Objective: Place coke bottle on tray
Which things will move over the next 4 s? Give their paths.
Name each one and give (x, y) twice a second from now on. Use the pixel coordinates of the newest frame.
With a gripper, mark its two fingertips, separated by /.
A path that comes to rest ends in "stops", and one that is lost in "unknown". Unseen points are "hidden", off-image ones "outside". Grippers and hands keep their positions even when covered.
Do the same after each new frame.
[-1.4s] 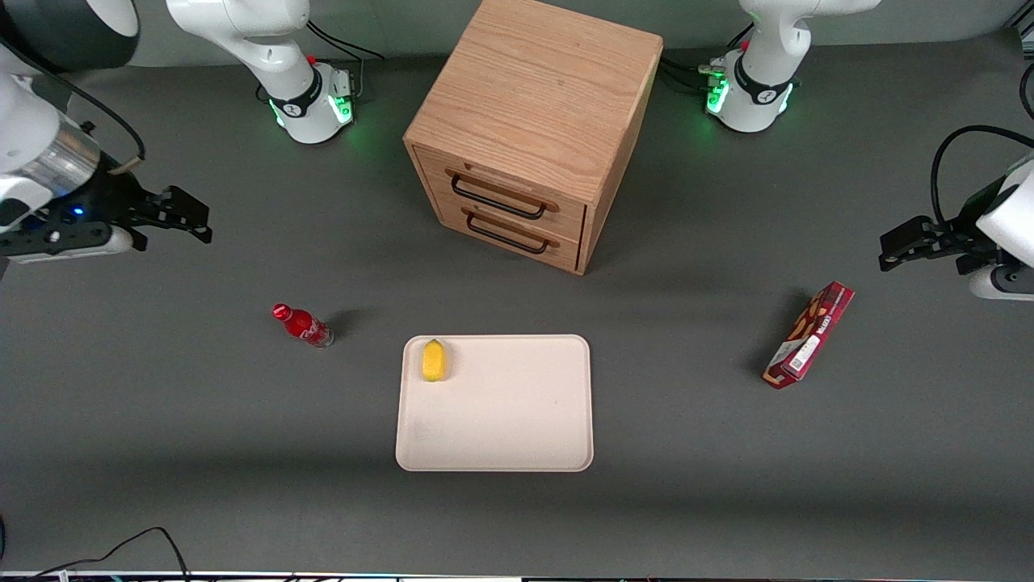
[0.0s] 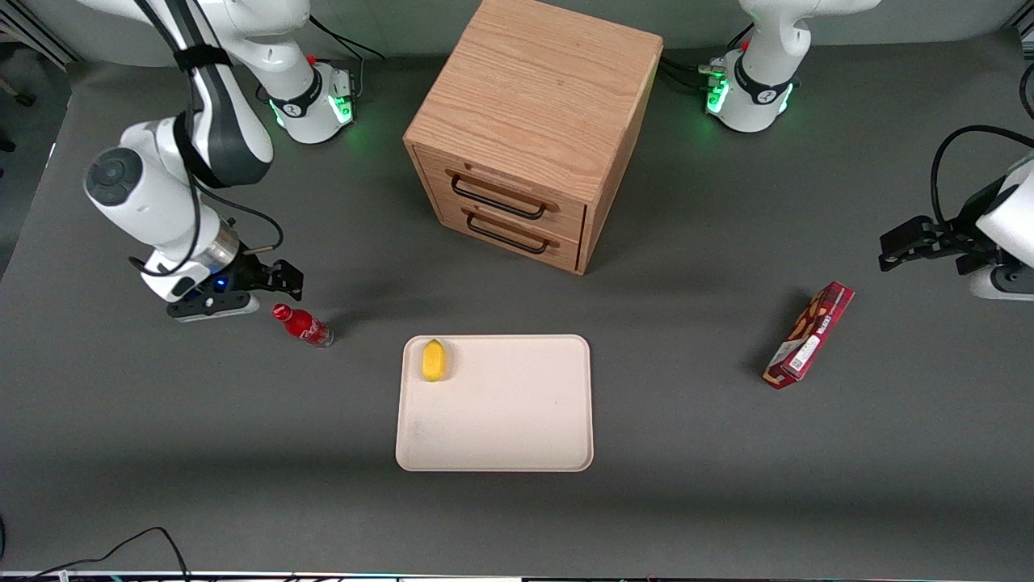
red coke bottle: (304, 327) (304, 327) (297, 318) (291, 322) (286, 334) (350, 386) (415, 432) stops
left gripper: (300, 301)/(302, 286) (300, 311)/(305, 301) (285, 308)/(291, 300) (273, 316)/(280, 307) (266, 333)/(274, 322) (339, 385)/(347, 374) (402, 421)/(409, 410) (370, 398)/(377, 385) (339, 376)/(345, 360)

